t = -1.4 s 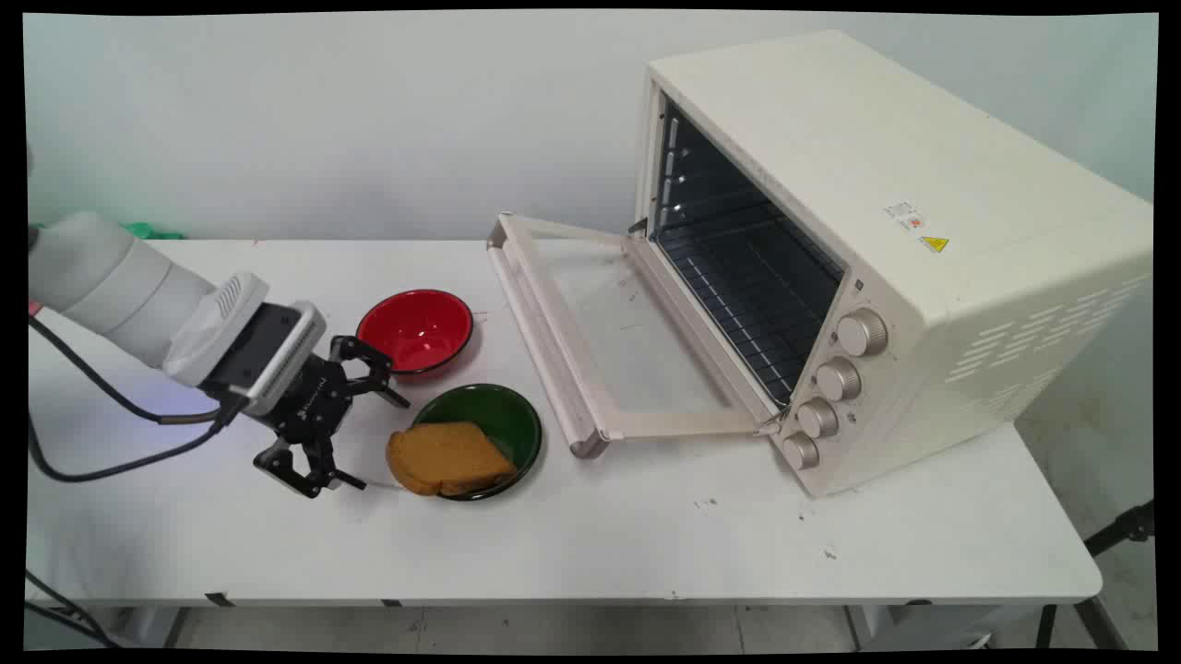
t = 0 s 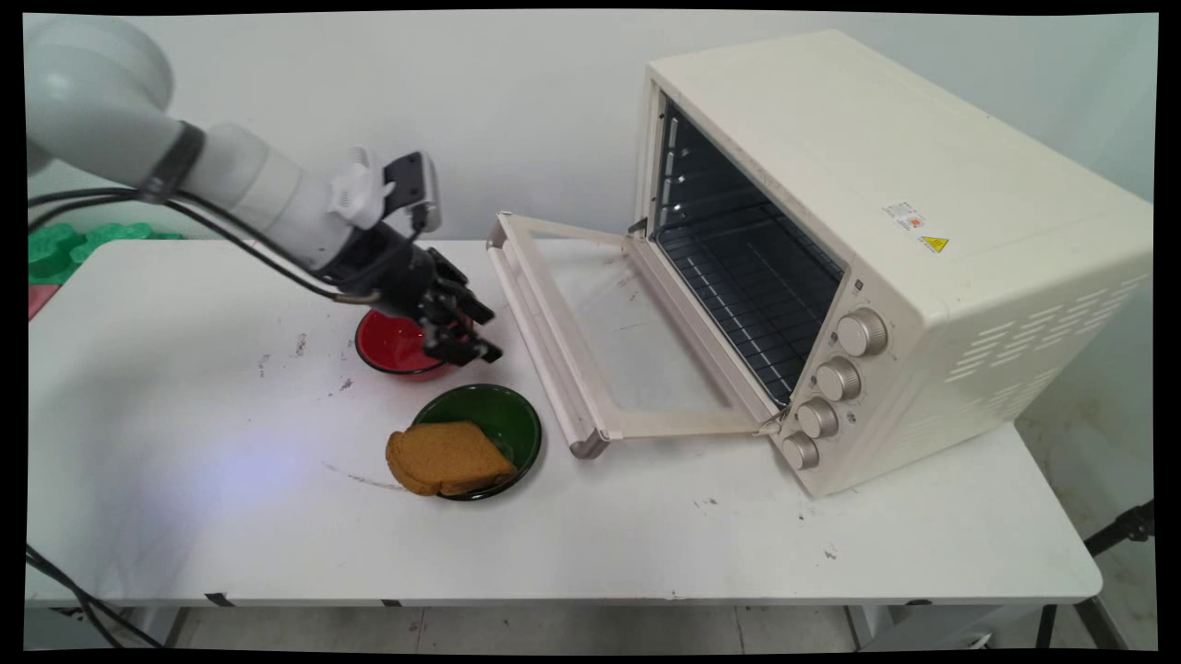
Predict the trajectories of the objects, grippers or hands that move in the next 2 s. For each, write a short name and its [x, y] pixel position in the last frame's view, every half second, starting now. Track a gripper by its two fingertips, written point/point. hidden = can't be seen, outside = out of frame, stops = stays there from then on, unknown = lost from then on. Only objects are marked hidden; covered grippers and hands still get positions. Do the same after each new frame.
oven door with glass window: [626, 332] [628, 330] [631, 324] [656, 291] [725, 249]
black robot gripper: [491, 315]/[498, 354] [502, 316]/[513, 348] [518, 313]/[532, 338] [569, 272]/[580, 292] [622, 210]/[629, 225]

